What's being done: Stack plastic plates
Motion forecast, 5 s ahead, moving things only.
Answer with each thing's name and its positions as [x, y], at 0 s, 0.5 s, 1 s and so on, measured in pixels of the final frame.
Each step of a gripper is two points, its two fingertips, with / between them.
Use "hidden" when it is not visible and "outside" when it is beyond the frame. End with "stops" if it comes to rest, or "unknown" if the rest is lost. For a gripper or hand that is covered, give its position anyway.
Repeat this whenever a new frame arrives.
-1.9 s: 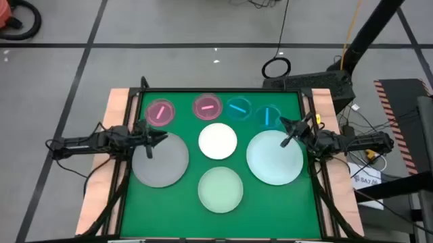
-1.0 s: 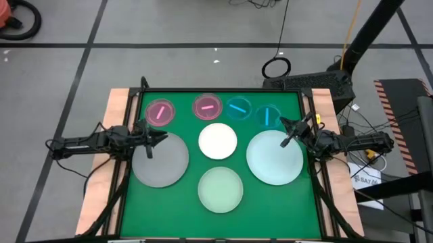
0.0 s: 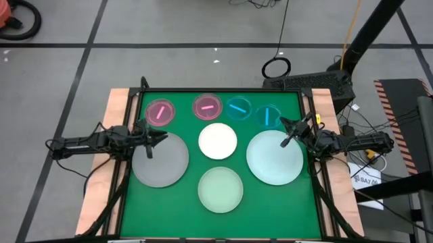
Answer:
robot's left gripper: [167, 133]/[168, 136] [167, 133]/[168, 136] [166, 128]/[166, 130] [164, 122]/[164, 125] [157, 112]/[158, 115] [148, 105]/[149, 108] [144, 103]/[146, 106] [140, 101]/[142, 104] [139, 104]/[140, 108] stops
robot's right gripper: [280, 119]/[280, 119] [280, 119]/[280, 119] [275, 126]/[275, 126] [273, 130]/[273, 130] [260, 130]/[260, 130] [241, 132]/[241, 132] [212, 141]/[212, 141] [189, 147]/[189, 147] [177, 141]/[177, 141] [171, 136]/[171, 136] [172, 135]/[172, 135]

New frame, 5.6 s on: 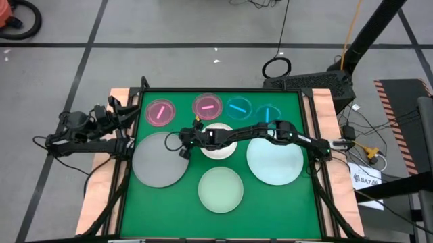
large gray plate: [160, 159] [161, 159] [161, 159] [162, 162] [162, 165] [160, 166] [173, 163] [203, 160] [229, 161] [248, 157] [265, 148]
robot's right gripper: [180, 138]/[181, 136] [181, 143]/[185, 137] [182, 144]/[186, 139] [180, 144]/[183, 140] [178, 142]/[178, 142] [173, 140]/[173, 140] [178, 133]/[178, 133] [210, 127]/[210, 127] [233, 131]/[233, 130] [260, 131]/[260, 131] [280, 124]/[280, 124]

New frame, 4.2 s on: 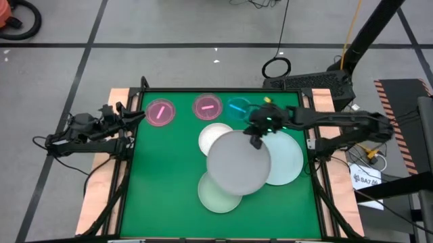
large gray plate: [239, 163] [255, 153] [266, 149] [268, 152] [270, 153] [271, 155] [271, 155] [271, 155] [274, 156] stops
robot's left gripper: [146, 112]/[146, 115] [146, 112]/[146, 115] [145, 111]/[145, 113] [145, 111]/[145, 113] [145, 110]/[145, 113] [148, 103]/[149, 105] [168, 106]/[170, 108] [174, 109]/[177, 111] [174, 108]/[177, 111] [174, 108]/[177, 111] [178, 110]/[180, 112]
robot's right gripper: [244, 132]/[244, 132] [270, 127]/[270, 127] [282, 125]/[282, 125] [288, 133]/[288, 132] [285, 131]/[289, 130] [269, 124]/[271, 122] [260, 139]/[261, 138] [265, 146]/[266, 144] [269, 146]/[270, 144] [270, 146]/[271, 145] [251, 131]/[251, 130]

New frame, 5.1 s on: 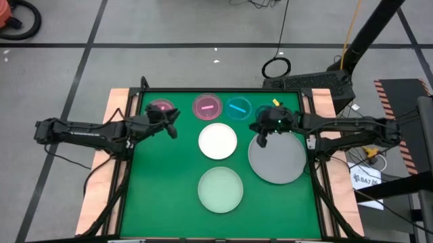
robot's left gripper: [178, 109]/[180, 111] [176, 112]/[178, 114] [171, 109]/[174, 111] [176, 107]/[179, 109] [187, 117]/[190, 119] [187, 116]/[189, 119] [183, 107]/[185, 110] [180, 103]/[182, 106] [180, 103]/[182, 106] [183, 111]/[185, 113] [182, 115]/[184, 118]
robot's right gripper: [248, 127]/[249, 125] [244, 107]/[245, 105] [242, 108]/[243, 107] [244, 101]/[246, 100] [236, 120]/[237, 118] [226, 125]/[227, 123] [232, 127]/[235, 126] [232, 129]/[236, 127] [232, 136]/[236, 134] [229, 135]/[233, 133] [227, 132]/[227, 132]

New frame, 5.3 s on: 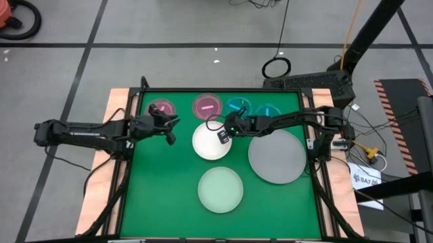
small white plate: [212, 140] [236, 150] [262, 155] [263, 152] [252, 146] [242, 140] [229, 139] [224, 141] stops
robot's right gripper: [225, 129]/[225, 128] [250, 138]/[250, 138] [278, 144]/[278, 144] [276, 142]/[276, 142] [271, 140]/[271, 140] [255, 130]/[255, 130] [241, 128]/[241, 128] [238, 131]/[238, 131] [239, 131]/[239, 131] [236, 131]/[241, 130] [231, 139]/[234, 137]

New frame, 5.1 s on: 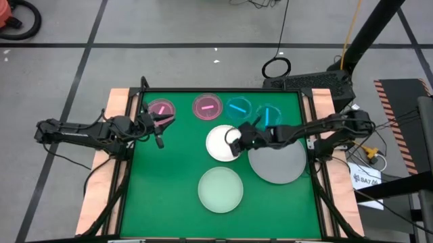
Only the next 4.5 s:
pale green plate: [221, 190] [221, 190] [221, 190] [220, 190] [219, 191] [218, 192] [230, 185] [250, 173] [263, 158] [271, 151]
robot's right gripper: [229, 144]/[232, 142] [234, 164]/[238, 161] [237, 179]/[242, 175] [239, 176]/[244, 172] [236, 176]/[240, 173] [235, 176]/[237, 175] [235, 179]/[235, 179] [265, 153]/[265, 153] [283, 145]/[283, 145] [289, 143]/[290, 143]

